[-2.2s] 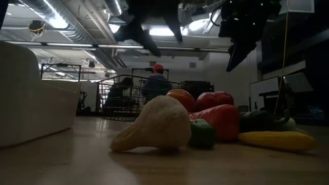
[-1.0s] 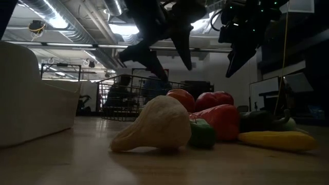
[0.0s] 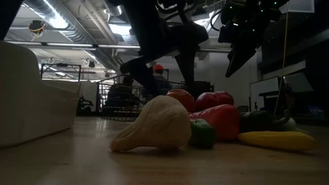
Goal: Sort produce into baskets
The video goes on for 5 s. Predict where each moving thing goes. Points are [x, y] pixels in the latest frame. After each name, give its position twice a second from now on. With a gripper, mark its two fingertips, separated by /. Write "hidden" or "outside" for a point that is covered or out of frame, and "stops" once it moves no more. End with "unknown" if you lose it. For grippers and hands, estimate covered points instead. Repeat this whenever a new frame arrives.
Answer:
red-orange tomato: [180, 102] [179, 102] [178, 101] [157, 79] [120, 46] [73, 24] [26, 19] [11, 47] [12, 50] [14, 42] hidden
robot's left gripper: [162, 98]/[191, 89] [161, 110]/[191, 105] [166, 108]/[188, 105] [161, 87]/[177, 85] [116, 47]/[124, 43] [71, 26]/[83, 16] [4, 15]/[14, 4] outside outside outside [2, 39]/[10, 33]

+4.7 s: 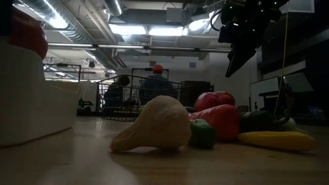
garlic bulb: [156, 126] [156, 126] [156, 126] [156, 126] [156, 126] [153, 126] [148, 116] [152, 84] [158, 55] [147, 79] [146, 96]
robot's left gripper: outside [1, 39]/[0, 28] [48, 39]/[64, 12] [134, 42]/outside [152, 91]/[169, 72] [157, 120]/[171, 122] [161, 122]/[168, 122] [162, 83]/[166, 78] [163, 54]/[166, 52] [148, 79]/[153, 79] [146, 99]/[151, 100]
robot's right gripper: [229, 73]/[227, 76] [229, 73]/[227, 76] [229, 73]/[227, 76] [229, 73]/[227, 76] [227, 72]/[224, 75] [221, 69]/[219, 72] stops

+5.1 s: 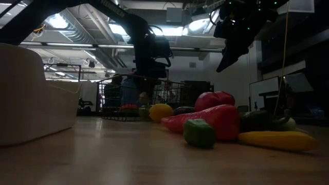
garlic bulb: [145, 98] [146, 99] [147, 101] [149, 105] hidden hidden hidden hidden hidden hidden hidden
dark purple eggplant: [195, 115] [195, 115] [195, 115] [195, 115] [195, 115] [195, 115] [195, 115] [195, 115] [197, 111] [188, 77] [174, 68]
robot's left gripper: [146, 99]/[150, 100] [145, 101]/[150, 102] [149, 101]/[153, 102] [154, 98]/[160, 100] [161, 90]/[168, 91] [168, 73]/[172, 74] [161, 68]/[163, 67] [160, 43]/[162, 37] [148, 38]/[150, 30] [148, 59]/[150, 53] [156, 54]/[158, 48]
robot's right gripper: [219, 68]/[218, 71] [219, 68]/[218, 71] [219, 68]/[218, 71] [219, 68]/[218, 71] [220, 74]/[215, 77] [218, 98]/[210, 100] [214, 114]/[204, 114] [215, 122]/[208, 122] [218, 116]/[215, 117] [206, 81]/[203, 82] [185, 67]/[184, 65]

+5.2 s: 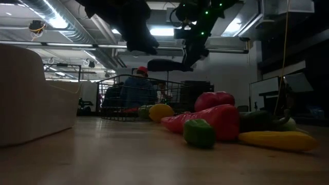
dark purple eggplant: [168, 65] [154, 70] [144, 75] [140, 86] [138, 107] [137, 112] [141, 113] stops
robot's left gripper: [157, 52]/[158, 46] [159, 48]/[160, 40] [162, 45]/[162, 36] [162, 44]/[163, 35] [162, 44]/[163, 35] [162, 44]/[163, 35] [162, 44]/[163, 35] [162, 44]/[163, 35] [162, 44]/[163, 35] [163, 40]/[162, 30] [164, 37]/[162, 26]
robot's right gripper: [183, 71]/[182, 69] [167, 79]/[167, 77] [157, 81]/[158, 79] [158, 88]/[158, 86] [159, 89]/[160, 84] [168, 87]/[167, 79] [191, 65]/[191, 60] [218, 53]/[215, 60] [250, 47]/[246, 59] [293, 72]/[270, 79] [295, 100]/[268, 102]

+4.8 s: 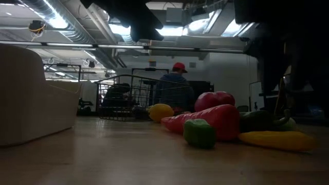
pale green vegetable: [284, 125] [284, 125] [284, 125] [284, 125] [277, 116] [249, 81] [214, 77] [178, 73] [162, 80] [159, 93] hidden
robot's left gripper: [164, 37]/[162, 27] [164, 36]/[162, 26] [164, 36]/[162, 26] [164, 36]/[162, 26] [164, 36]/[162, 26] [164, 36]/[162, 26] [157, 21]/[154, 9] [148, 18]/[142, 7] [148, 19]/[144, 8] stops
robot's right gripper: [292, 89]/[266, 93] [293, 102]/[266, 105] [299, 128]/[269, 126] [296, 129]/[279, 127] [294, 120]/[280, 120] [240, 67]/[233, 69] [186, 52]/[184, 51] [160, 58]/[161, 57] [160, 93]/[162, 92] [159, 98]/[161, 97] [163, 90]/[165, 89]

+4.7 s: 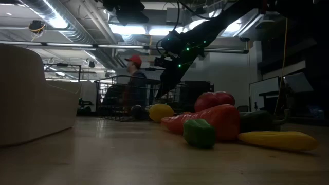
long red pepper: [207, 122] [207, 122] [207, 122] [207, 122] [207, 122] [211, 122] [214, 122] [201, 85] [188, 48] [165, 55] [156, 79]
robot's left gripper: [148, 20]/[144, 9] [152, 15]/[148, 3] [169, 18]/[164, 7] [182, 72]/[174, 67] [182, 102]/[174, 103] [178, 127]/[168, 131] [175, 129]/[171, 130] [175, 102]/[172, 102] [162, 61]/[161, 60] [150, 60]/[151, 61] [141, 84]/[143, 84]
robot's right gripper: [159, 98]/[161, 96] [166, 71]/[169, 70] [185, 23]/[185, 26] [214, 4]/[209, 11] outside outside [244, 20]/[237, 30] [246, 41]/[242, 52] [246, 41]/[242, 52] [245, 41]/[242, 52] [242, 38]/[239, 49]

